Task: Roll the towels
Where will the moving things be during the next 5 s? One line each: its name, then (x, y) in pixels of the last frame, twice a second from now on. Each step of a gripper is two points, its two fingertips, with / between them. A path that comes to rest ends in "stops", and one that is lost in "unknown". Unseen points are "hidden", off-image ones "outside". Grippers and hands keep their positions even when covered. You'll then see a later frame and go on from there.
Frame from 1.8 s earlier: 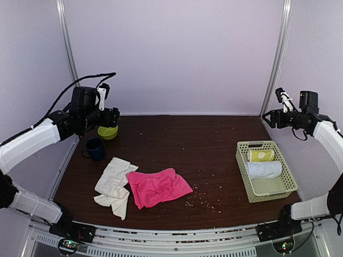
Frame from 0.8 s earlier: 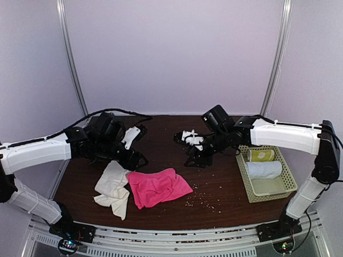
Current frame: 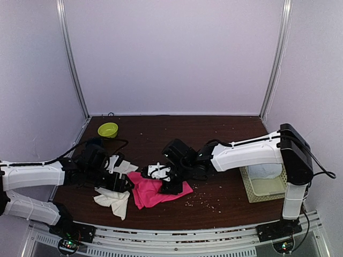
pink towel: (156, 187) (156, 187) (156, 187) (156, 187) (156, 187) (156, 187) (156, 187) (162, 145) (177, 147) (188, 165) (188, 165)
white towel: (114, 187) (110, 186) (105, 188) (102, 189) stops
robot's left gripper: (122, 184)/(134, 186) (113, 187)/(125, 186) (102, 187)/(114, 182) (98, 172)/(110, 168) (104, 161)/(115, 159) (108, 165)/(119, 163) (109, 166)/(120, 164) (101, 162)/(113, 160) (108, 155)/(118, 154) (140, 171)/(148, 175) (142, 181)/(150, 185)
robot's right gripper: (159, 193)/(160, 180) (150, 189)/(151, 181) (147, 188)/(148, 179) (141, 171)/(141, 171) (149, 174)/(151, 166) (158, 195)/(159, 184) (152, 190)/(153, 185) (130, 124)/(130, 124) (209, 121)/(212, 119) (215, 132)/(220, 128) (211, 142)/(218, 135)

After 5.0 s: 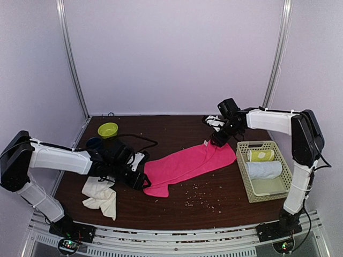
pink towel: (188, 165) (188, 165) (189, 164) (191, 146) (181, 133) (187, 160) (187, 160) (183, 162) (179, 165) (178, 161) (178, 136)
robot's left gripper: (142, 181)/(150, 185) (144, 182)/(152, 185) (146, 183)/(150, 184) (146, 145)/(146, 145) (131, 141)/(139, 147) (137, 175)/(144, 182) (141, 184)/(145, 191) (142, 179)/(142, 179) (136, 160)/(136, 160) (124, 142)/(124, 142) (94, 109)/(94, 109)
robot's right gripper: (212, 142)/(218, 136) (206, 146)/(212, 141) (210, 143)/(211, 142) (209, 87)/(209, 86) (219, 97)/(219, 97) (219, 116)/(219, 116) (219, 119)/(219, 119) (221, 129)/(221, 129) (230, 151)/(230, 151) (245, 130)/(245, 130) (255, 102)/(255, 102)

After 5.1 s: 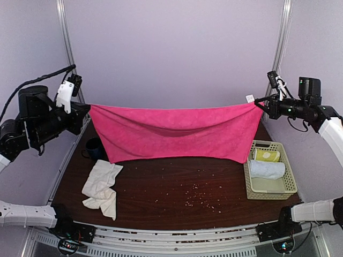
pink towel: (178, 133) (180, 156) (181, 150) (182, 144) (182, 143) (182, 143) (182, 143) (180, 145) (177, 148) (174, 151) (173, 152)
white towel: (101, 189) (101, 189) (101, 189) (101, 189) (101, 189) (101, 189) (91, 192) (86, 193) stops
robot's left gripper: (90, 107)/(90, 107) (106, 120)/(106, 120) (121, 120)/(128, 123) (127, 128)/(133, 130) (134, 157)/(138, 158) (123, 173)/(128, 174) (97, 182)/(105, 181) (134, 151)/(138, 151) (137, 164)/(139, 165) (120, 176)/(123, 176) (118, 170)/(122, 170)
robot's right gripper: (255, 102)/(255, 102) (245, 118)/(245, 118) (227, 110)/(233, 110) (236, 108)/(241, 107) (220, 137)/(224, 134) (223, 143)/(227, 140) (227, 141)/(231, 138) (230, 144)/(234, 141) (232, 146)/(236, 143) (230, 147)/(234, 144) (230, 153)/(232, 151)

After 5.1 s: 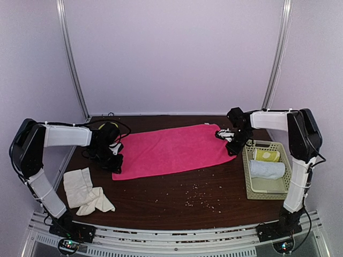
pink towel: (173, 152) (172, 152) (174, 155) (174, 155) (174, 155) (174, 155) (174, 156) (174, 158) (175, 163) stops
robot's left gripper: (119, 172)/(121, 172) (117, 178)/(119, 178) (116, 176)/(118, 176) (111, 150)/(120, 151) (121, 146)/(128, 146) (119, 166)/(119, 166) (114, 175)/(114, 175) (113, 176)/(113, 176) (107, 184)/(107, 184) (108, 151)/(116, 152) (116, 144)/(124, 145)
robot's right gripper: (229, 155)/(232, 152) (233, 166)/(234, 164) (235, 171)/(236, 169) (230, 135)/(233, 131) (221, 134)/(224, 132) (232, 161)/(234, 157) (236, 164)/(237, 161) (238, 175)/(239, 172) (241, 180)/(242, 174) (229, 144)/(233, 139) (223, 133)/(228, 131)

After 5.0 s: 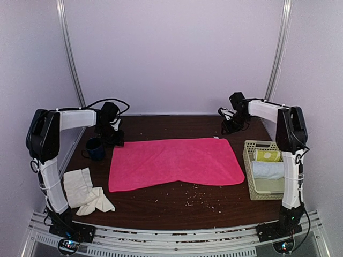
robot's left gripper: (116, 145)/(124, 145) (117, 145)/(124, 145) (117, 145)/(124, 145) (115, 147)/(123, 147) (112, 145)/(120, 144) (114, 146)/(120, 145) (113, 146)/(120, 145) (116, 145)/(118, 144) (115, 141)/(115, 141) (112, 132)/(112, 132) (114, 122)/(114, 122)
robot's right gripper: (223, 133)/(228, 132) (221, 138)/(226, 137) (223, 138)/(225, 138) (220, 138)/(220, 137) (221, 137)/(221, 137) (221, 137)/(222, 137) (221, 137)/(222, 137) (221, 137)/(221, 137) (222, 134)/(222, 134) (226, 120)/(226, 120) (225, 117)/(225, 117)

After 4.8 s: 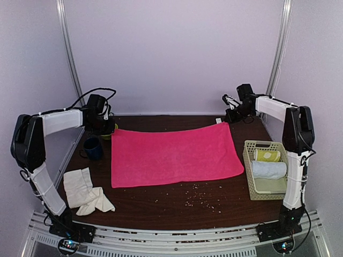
pink towel: (175, 156) (175, 156) (175, 157) (176, 161) (177, 162) (177, 162) (177, 163) (178, 164) (178, 165) (178, 168) (179, 170)
robot's left gripper: (113, 130)/(113, 130) (114, 132)/(114, 132) (111, 137)/(111, 137) (109, 151)/(109, 151) (110, 158)/(110, 158) (112, 164)/(112, 164) (113, 166)/(113, 166) (113, 176)/(113, 176) (112, 176)/(112, 176) (111, 169)/(111, 169) (111, 170)/(111, 170)
robot's right gripper: (226, 120)/(226, 120) (225, 120)/(225, 120) (231, 126)/(231, 126) (235, 141)/(235, 141) (236, 143)/(236, 143) (237, 148)/(237, 148) (238, 151)/(238, 151) (238, 155)/(238, 155) (238, 160)/(238, 160) (239, 166)/(239, 166) (241, 170)/(241, 170)

